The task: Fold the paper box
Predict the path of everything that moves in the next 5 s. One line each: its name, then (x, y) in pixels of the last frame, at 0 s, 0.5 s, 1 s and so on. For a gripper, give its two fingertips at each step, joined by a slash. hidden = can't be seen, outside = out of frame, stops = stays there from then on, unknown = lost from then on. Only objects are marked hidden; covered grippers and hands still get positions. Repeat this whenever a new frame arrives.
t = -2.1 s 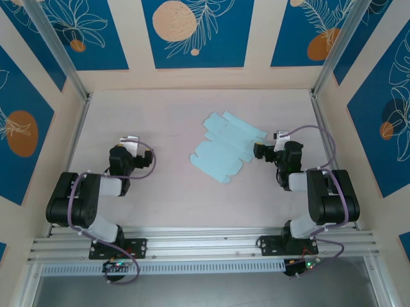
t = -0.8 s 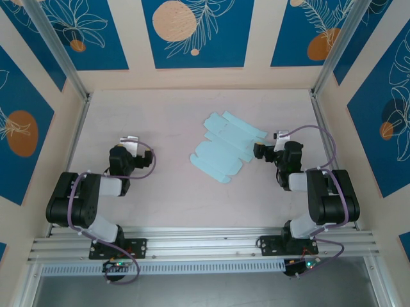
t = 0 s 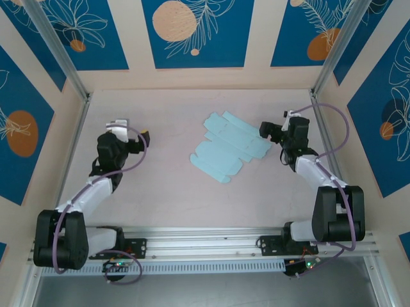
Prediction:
light blue paper box: (229, 146) (229, 146) (229, 146) (229, 146) (221, 143) (212, 139) (202, 135) (204, 134) (205, 134) (202, 138) (200, 141)
robot's left gripper: (121, 130)/(144, 131) (160, 110)/(180, 111) (190, 104)/(207, 105) (196, 111)/(212, 111) (194, 111)/(210, 113) (169, 97)/(187, 102) (146, 101)/(167, 113) (162, 106)/(176, 124) (170, 102)/(179, 120) (180, 92)/(186, 109) (192, 111)/(192, 117)
robot's right gripper: (266, 125)/(287, 129) (264, 128)/(282, 138) (264, 134)/(277, 144) (261, 127)/(268, 135) (253, 131)/(256, 133) (244, 118)/(245, 118) (224, 107)/(224, 107) (223, 114)/(223, 114) (224, 113)/(224, 113) (222, 116)/(222, 115) (220, 116)/(221, 116)

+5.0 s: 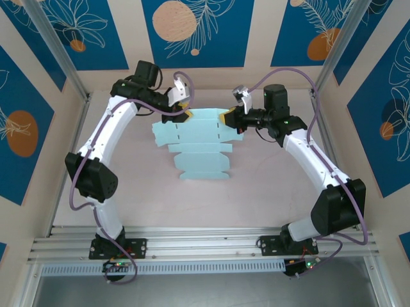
light blue paper box: (200, 141) (204, 145) (207, 156) (211, 166) (214, 160) (215, 159) (216, 159) (216, 158) (215, 155) stops
robot's left gripper: (192, 111)/(192, 117) (195, 117)/(195, 117) (199, 135)/(199, 135) (207, 143)/(207, 143) (211, 137)/(211, 137) stops
robot's right gripper: (220, 116)/(221, 116) (223, 114)/(224, 113) (236, 118)/(248, 116) (240, 130)/(252, 133) (233, 131)/(244, 134) (227, 126)/(240, 131) (221, 132)/(232, 137) (222, 130)/(225, 132) (227, 129)/(235, 134) (243, 137)/(251, 143) (238, 139)/(244, 144)

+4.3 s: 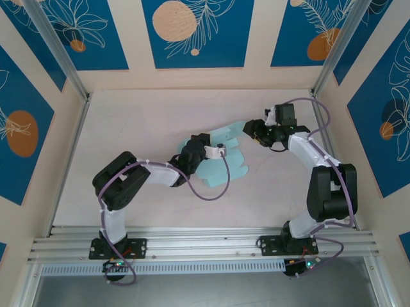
robot's right gripper: (243, 130)/(251, 136) (240, 140)/(247, 145) (236, 139)/(242, 144) (232, 138)/(238, 143) (230, 137)/(235, 140) (225, 138)/(229, 141) (224, 139)/(226, 140) (230, 140)/(233, 142) (242, 137)/(246, 140) (252, 114)/(258, 118) (247, 105)/(253, 108)

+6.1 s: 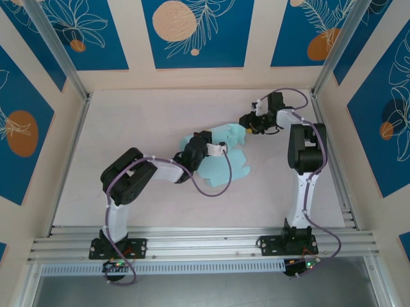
light blue paper box: (217, 153) (215, 155) (214, 154) (211, 153) (211, 153) (210, 152) (210, 151) (210, 151) (212, 152) (211, 154) (204, 160)
robot's left gripper: (210, 132)/(210, 133) (208, 131)/(208, 131) (207, 131)/(207, 131) (206, 131)/(206, 131) (206, 132)/(206, 132) (206, 131)/(206, 131) (206, 131)/(206, 131) (206, 131)/(206, 131) (209, 132)/(209, 132) (210, 132)/(211, 135) (186, 116)/(204, 135)
robot's right gripper: (237, 125)/(241, 128) (233, 131)/(237, 133) (233, 136)/(238, 138) (229, 141)/(234, 144) (228, 140)/(233, 142) (224, 139)/(230, 140) (223, 136)/(230, 136) (221, 134)/(229, 134) (225, 140)/(230, 139) (227, 142)/(229, 141) (221, 145)/(223, 145)

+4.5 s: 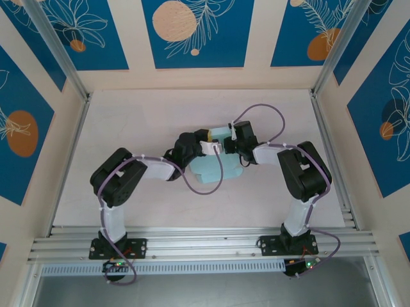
light blue paper box: (211, 154) (204, 160) (202, 166) (202, 169) (202, 169) (202, 169) (202, 169) (202, 168) stops
robot's left gripper: (210, 132)/(211, 135) (185, 116)/(203, 134) (137, 138)/(162, 139) (144, 143)/(167, 139) (153, 147)/(174, 143) (157, 149)/(178, 145) (156, 152)/(177, 149) (163, 153)/(183, 151) (155, 153)/(176, 149) (163, 168)/(180, 165) (174, 168)/(191, 164)
robot's right gripper: (227, 142)/(228, 141) (221, 145)/(222, 145) (219, 156)/(220, 155) stops

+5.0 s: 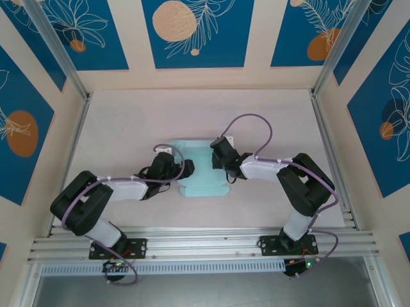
light blue paper box: (201, 166) (202, 166) (202, 167) (201, 167) (199, 166) (198, 166) (197, 166) (198, 167) (197, 166) (195, 165) (193, 163)
robot's left gripper: (174, 167)/(191, 164) (181, 159)/(194, 158) (187, 158)/(198, 157) (180, 157)/(193, 158) (134, 146)/(147, 143) (140, 150)/(152, 146) (156, 147)/(166, 143) (164, 152)/(174, 149) (168, 155)/(175, 155) (168, 153)/(176, 153) (171, 148)/(178, 150)
robot's right gripper: (220, 156)/(221, 156) (220, 157)/(221, 156) (219, 156)/(221, 156) (218, 156)/(219, 156) (218, 157)/(219, 157) (217, 157)/(218, 157) (215, 156)/(216, 156) (213, 154)/(214, 154) stops

